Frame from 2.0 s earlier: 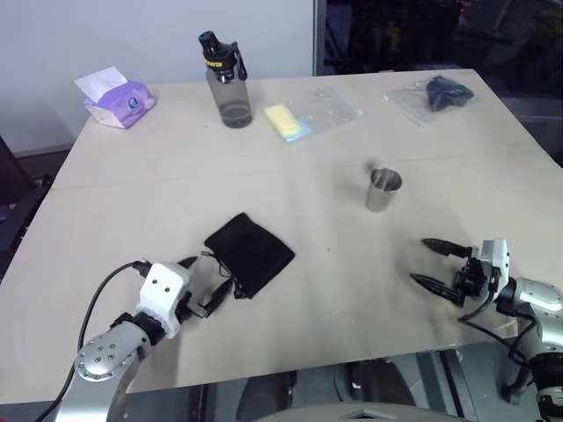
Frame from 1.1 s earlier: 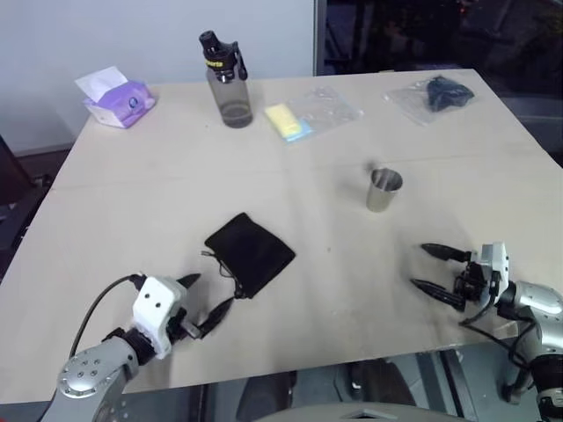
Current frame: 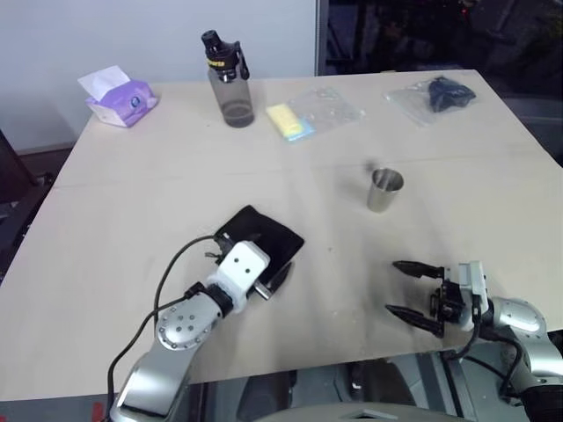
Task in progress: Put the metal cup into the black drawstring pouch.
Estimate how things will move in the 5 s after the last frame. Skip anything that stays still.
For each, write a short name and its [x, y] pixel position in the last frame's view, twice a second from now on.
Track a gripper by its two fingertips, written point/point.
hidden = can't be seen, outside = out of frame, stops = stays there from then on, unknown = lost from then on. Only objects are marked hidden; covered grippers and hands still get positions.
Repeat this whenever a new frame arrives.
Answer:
black drawstring pouch: [259, 246] [251, 239] [262, 228] [268, 228] [270, 229] [268, 229] [265, 229] [264, 232] [262, 236] [262, 236] [258, 233]
metal cup: [383, 190] [383, 190] [383, 190] [383, 190] [390, 188] [369, 193] [327, 197] [310, 206] [321, 220] [349, 221] [357, 217]
left gripper: [259, 235]/[292, 262] [253, 243]/[260, 247] [274, 225]/[281, 229] [279, 226]/[286, 229] [281, 226]/[288, 229] [281, 225]/[288, 229] [281, 224]/[288, 227] [282, 225]/[289, 229] [281, 222]/[296, 222] [285, 230]/[305, 241] [278, 228]/[301, 239]
right gripper: [392, 263]/[385, 306] [393, 256]/[384, 297] [397, 172]/[379, 214] [389, 177]/[378, 217] [388, 190]/[384, 203] [372, 195]/[369, 202] [344, 194]/[339, 202] [326, 201]/[321, 207] [333, 218]/[327, 224] [361, 220]/[355, 226] [368, 217]/[362, 223]

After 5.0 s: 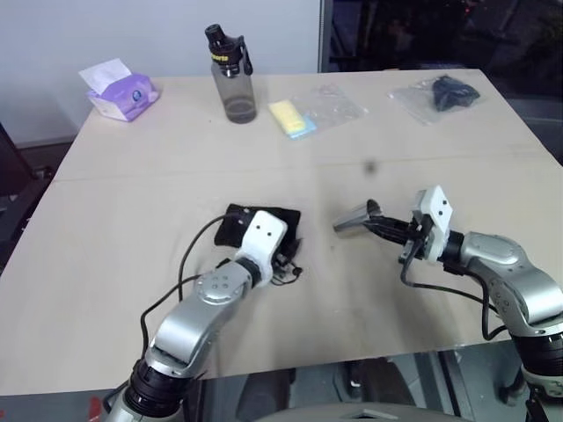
black drawstring pouch: [258, 233] [261, 223] [264, 222] [265, 235] [265, 236] [265, 236] [265, 236] [261, 234] [259, 234] [259, 234] [244, 221]
metal cup: [357, 217] [345, 209] [327, 196] [326, 191] [329, 192] [331, 193] [335, 196] [336, 199] [331, 197] [325, 198] [324, 203]
left gripper: [278, 228]/[301, 239] [278, 220]/[285, 224] [278, 216]/[287, 218] [268, 225]/[286, 226] [268, 224]/[289, 239] [269, 229]/[293, 244] [270, 231]/[298, 245] [271, 239]/[282, 245] [274, 230]/[281, 232] [271, 244]/[279, 249] [234, 229]/[244, 237]
right gripper: [368, 217]/[362, 223] [359, 209]/[353, 215] [344, 196]/[338, 202] [342, 189]/[335, 196] [345, 191]/[338, 197] [346, 193]/[339, 199] [349, 196]/[342, 202] [349, 200]/[342, 205] [345, 199]/[338, 204] [340, 199]/[333, 204] [339, 205]/[332, 210]

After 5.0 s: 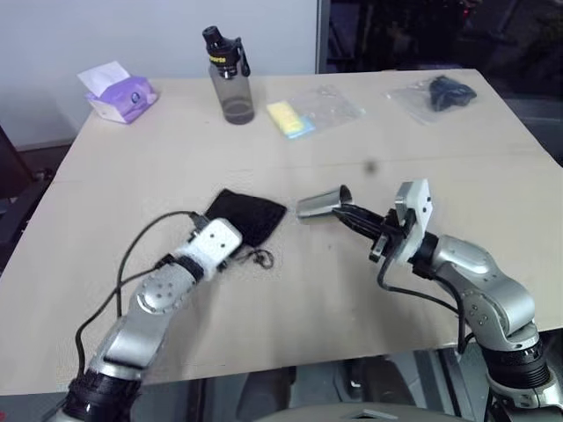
black drawstring pouch: [244, 221] [204, 202] [204, 202] [197, 199] [189, 193] [193, 190] [230, 186] [270, 183] [279, 189] stops
metal cup: [324, 203] [325, 200] [325, 200] [327, 202] [328, 202] [327, 198] [316, 181] [304, 159] hidden hidden hidden
left gripper: [234, 229]/[244, 237] [199, 202]/[217, 210] [227, 202]/[252, 218] [216, 205]/[231, 212] [205, 203]/[215, 207] [201, 200]/[208, 201] [230, 186]/[238, 188] [272, 173]/[279, 176] [287, 170]/[294, 173] [296, 170]/[303, 173] [285, 167]/[292, 170]
right gripper: [339, 205]/[332, 210] [340, 201]/[333, 207] [340, 202]/[333, 207] [341, 204]/[335, 209] [342, 204]/[335, 209] [340, 200]/[333, 206] [329, 183]/[321, 189] [316, 162]/[308, 166] [305, 169]/[298, 174] [291, 186]/[286, 193] [310, 200]/[299, 216]

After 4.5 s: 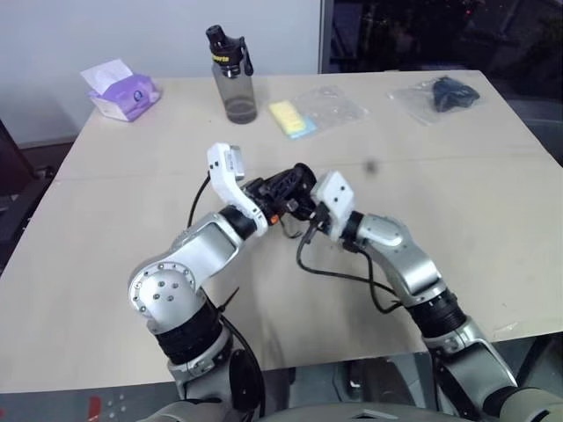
black drawstring pouch: [282, 194] [281, 193] [279, 191] [281, 191] [283, 192] [283, 193] [300, 183] [324, 174] [319, 179] [322, 179] [341, 175]
left gripper: [296, 170]/[303, 173] [285, 167]/[292, 170] [274, 164]/[281, 167] [279, 164]/[285, 168] [279, 167]/[285, 170] [275, 170]/[281, 173] [281, 156]/[287, 161] [296, 124]/[323, 147] [317, 124]/[331, 144] [317, 141]/[329, 153] [301, 161]/[321, 177]
right gripper: [291, 186]/[286, 193] [310, 200]/[299, 216] [328, 214]/[311, 239] [297, 208]/[282, 227] [310, 202]/[300, 212] [348, 185]/[344, 189] [363, 53]/[356, 58] [318, 66]/[312, 74] [301, 62]/[296, 71] [318, 48]/[311, 55] [366, 18]/[355, 21]

